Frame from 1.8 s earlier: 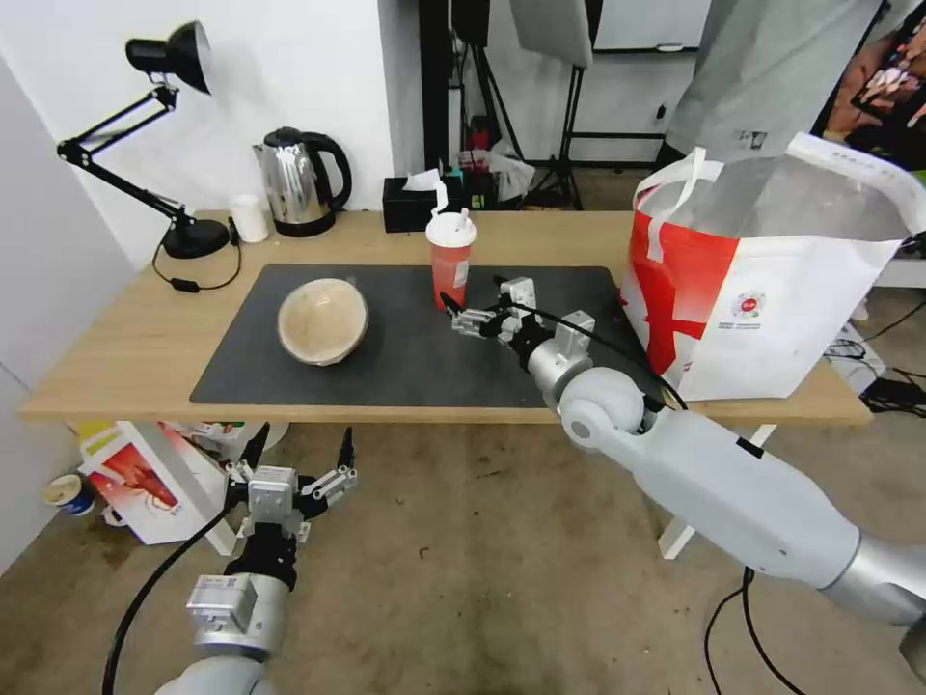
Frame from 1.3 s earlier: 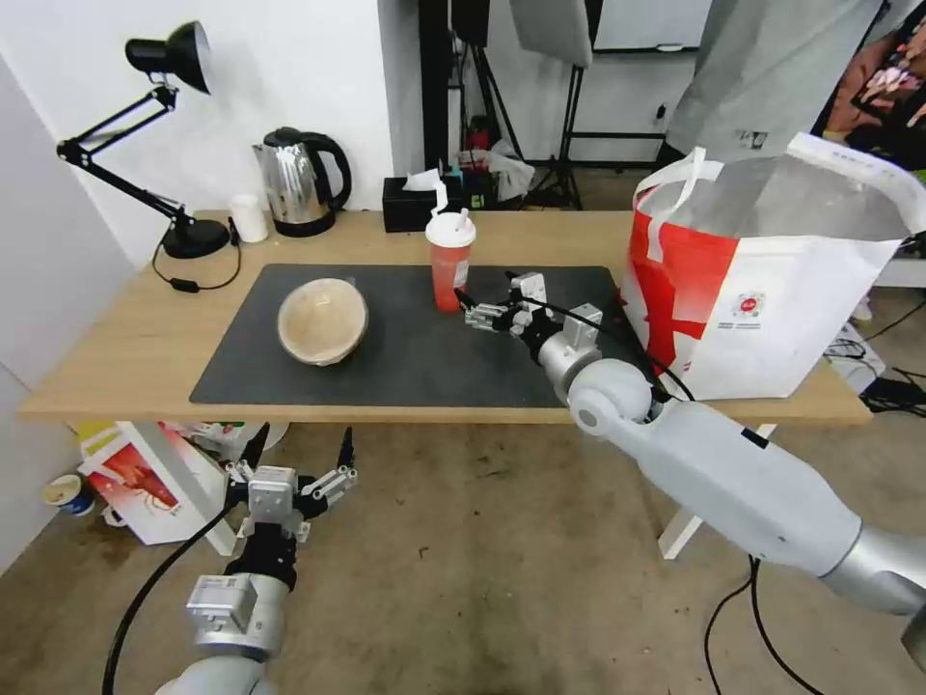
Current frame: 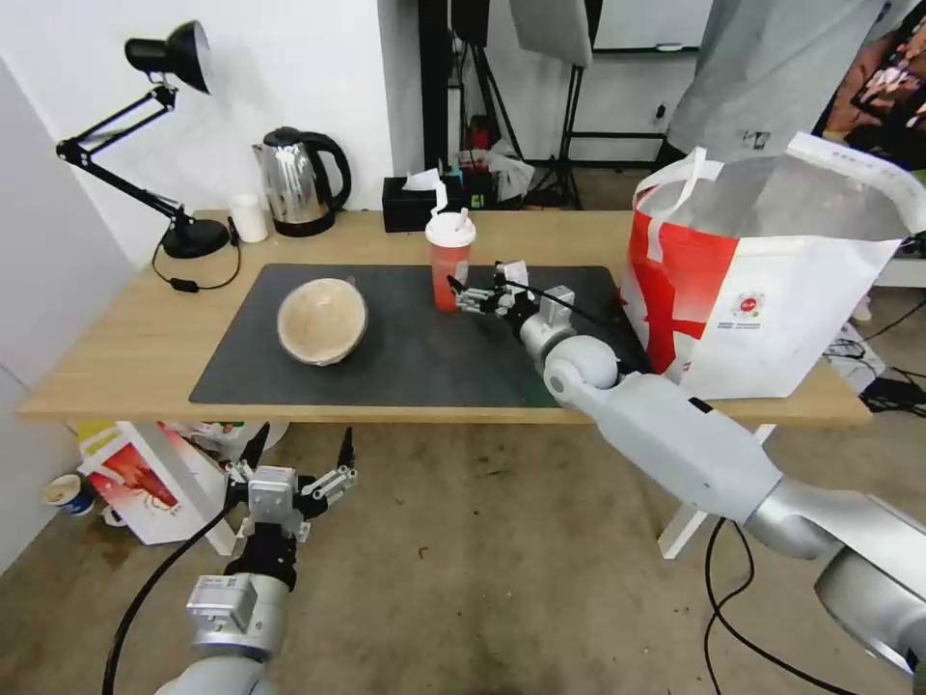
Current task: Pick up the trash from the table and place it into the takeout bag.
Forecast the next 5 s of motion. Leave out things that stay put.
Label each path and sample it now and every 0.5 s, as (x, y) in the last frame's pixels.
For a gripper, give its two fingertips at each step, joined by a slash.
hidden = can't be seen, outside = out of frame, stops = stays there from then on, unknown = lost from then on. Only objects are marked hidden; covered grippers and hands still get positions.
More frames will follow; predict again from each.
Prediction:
red cup with white lid: (450, 259) (450, 259) (450, 259) (449, 258) (447, 258) (447, 257) (449, 254) (468, 247) (490, 239) (522, 220) (574, 171)
robot's right gripper: (495, 263)/(448, 277) (487, 263)/(442, 276) (484, 253)/(439, 267) (475, 249)/(431, 263) (464, 255)/(421, 268) (461, 257)/(423, 268) (448, 258)/(430, 263) (458, 258)/(456, 259) (486, 244)/(483, 246) (517, 234)/(515, 238) (576, 179)/(574, 184)

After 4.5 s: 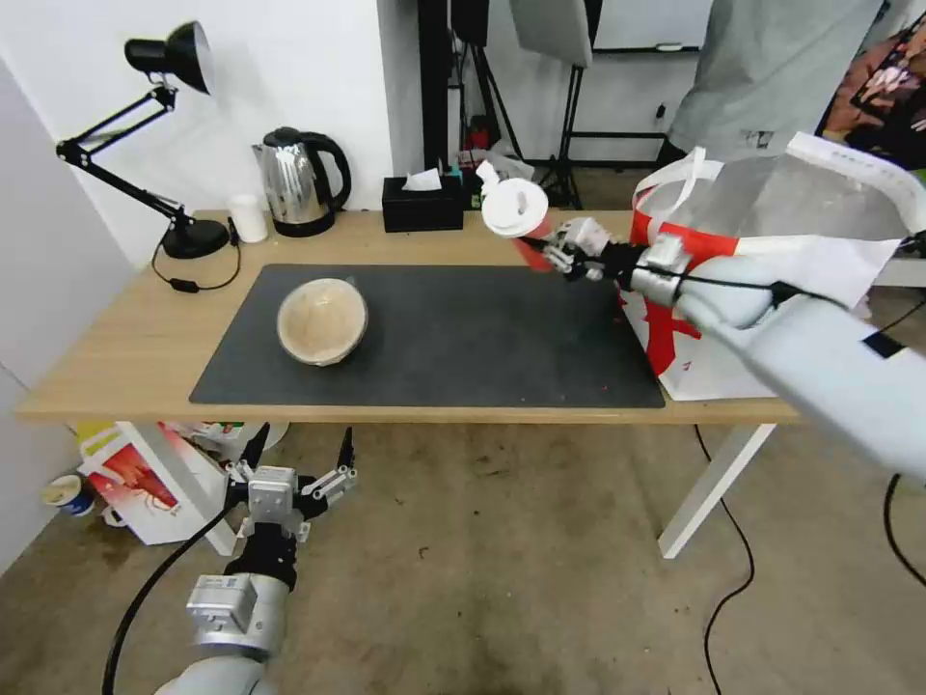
red cup with white lid: (522, 220) (574, 171) (650, 123) (698, 122) (746, 122) (754, 139) (709, 171) (722, 182) (730, 238) (734, 261) (734, 261)
robot's right gripper: (517, 234)/(515, 238) (576, 179)/(574, 184) (639, 137)/(636, 142) (703, 98)/(700, 103) (756, 110)/(751, 114) (744, 150)/(740, 154) (742, 148)/(706, 176) (762, 171)/(700, 199) (797, 162)/(730, 190) (808, 111)/(729, 133) (806, 110)/(707, 126)

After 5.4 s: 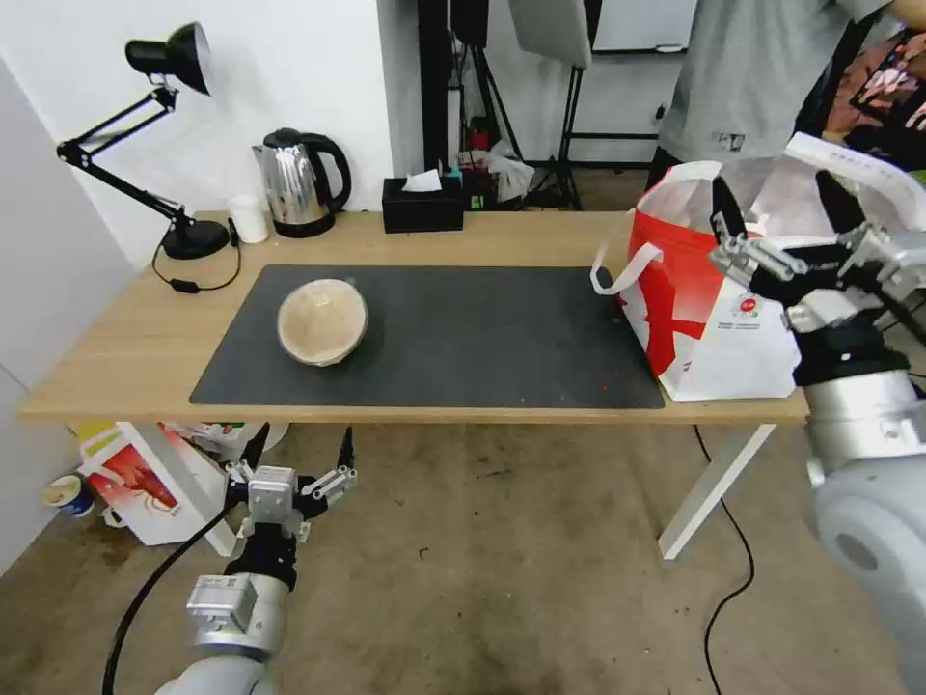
robot's left gripper: (271, 427)/(349, 431) (271, 427)/(349, 431) (271, 427)/(349, 431) (271, 427)/(349, 431) (271, 427)/(349, 431) (271, 427)/(349, 431) (271, 427)/(349, 431) (270, 425)/(348, 429) (254, 366)/(336, 372) (247, 335)/(334, 343) (209, 311)/(313, 333)
robot's right gripper: (820, 170)/(719, 177) (825, 222)/(720, 228) (823, 319)/(710, 315) (753, 394)/(649, 387) (723, 423)/(621, 419) (705, 419)/(605, 420) (697, 420)/(598, 423) stops

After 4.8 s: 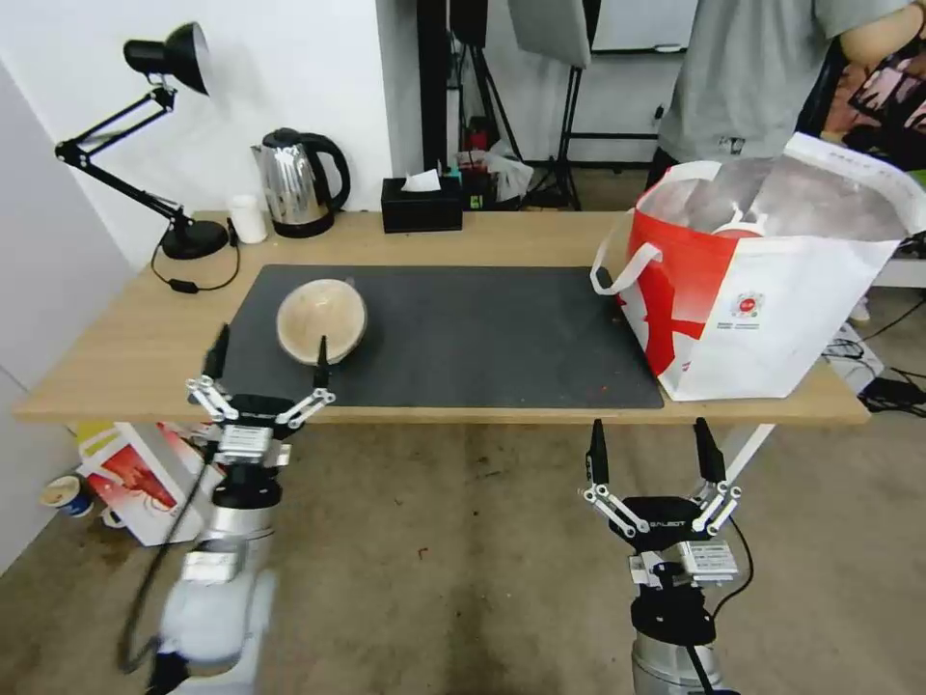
robot's left gripper: (231, 328)/(324, 340) (207, 312)/(314, 338) (216, 305)/(321, 337) (200, 281)/(293, 330) (154, 234)/(243, 304) (176, 236)/(242, 313) (218, 262)/(265, 337) (224, 263)/(266, 336) (228, 257)/(262, 332) (252, 272)/(276, 343) (255, 281)/(277, 350)

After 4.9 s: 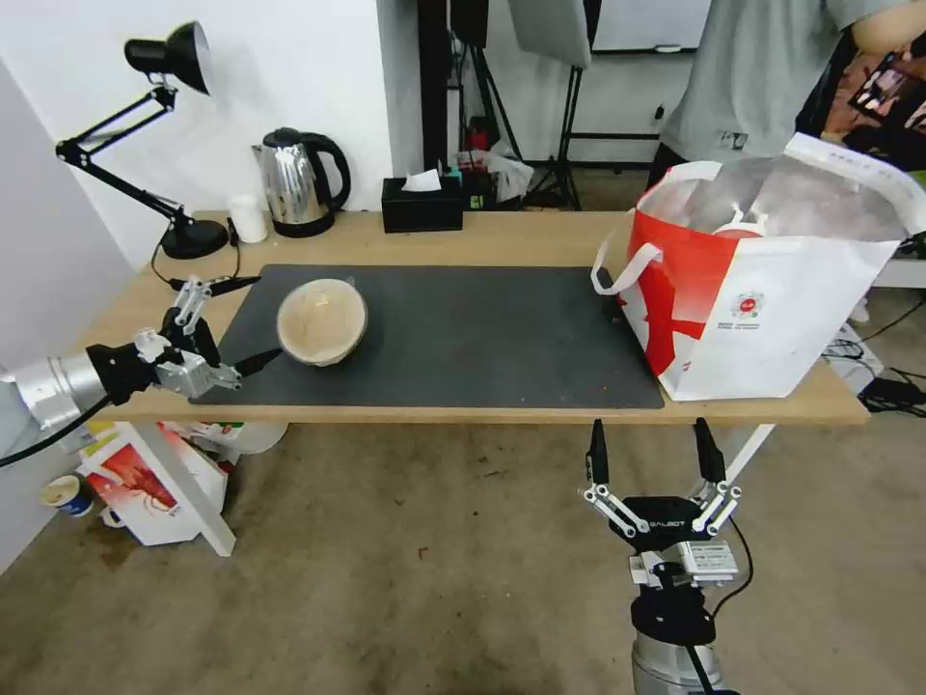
robot's left gripper: (256, 279)/(278, 349) (255, 281)/(275, 349) (269, 283)/(284, 349) (277, 286)/(287, 351) (273, 288)/(281, 351) (279, 288)/(285, 351) (280, 288)/(285, 350) (280, 292)/(285, 353) (291, 296)/(293, 356) stops

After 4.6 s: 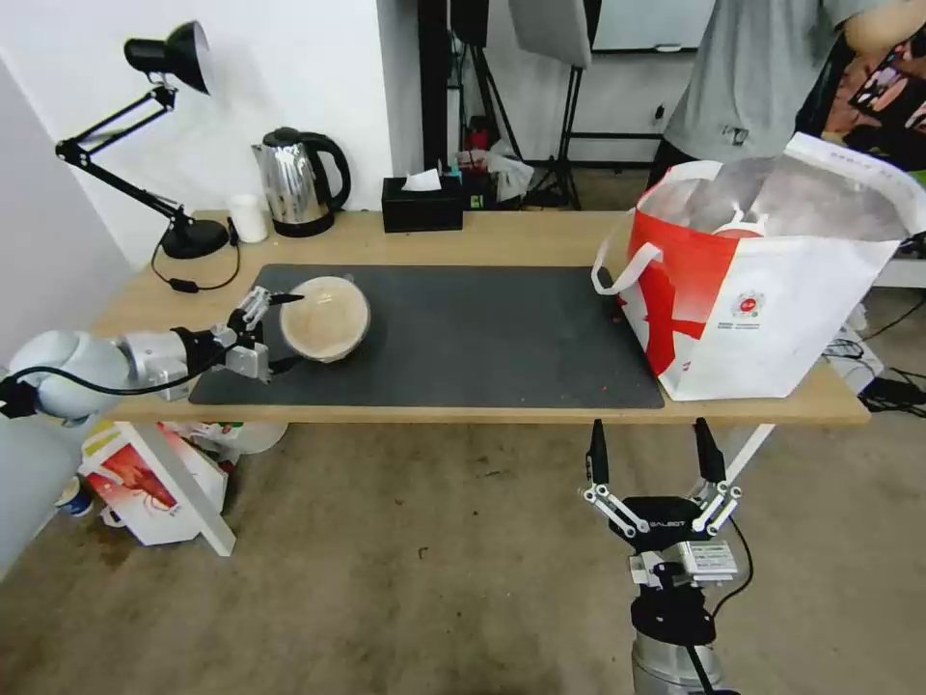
beige disposable bowl: (326, 319) (326, 319) (326, 319) (322, 318) (318, 317) (319, 307) (345, 258) (387, 193) (457, 160) (527, 127) (605, 114)
robot's left gripper: (300, 297)/(301, 356) (296, 298)/(297, 357) (304, 318)/(303, 359) (309, 344)/(309, 352) (307, 355)/(307, 356) (306, 345)/(306, 345) (331, 295)/(331, 295) (361, 216)/(361, 216) (441, 156)/(441, 157) (505, 145)/(505, 145) (578, 148)/(578, 149)

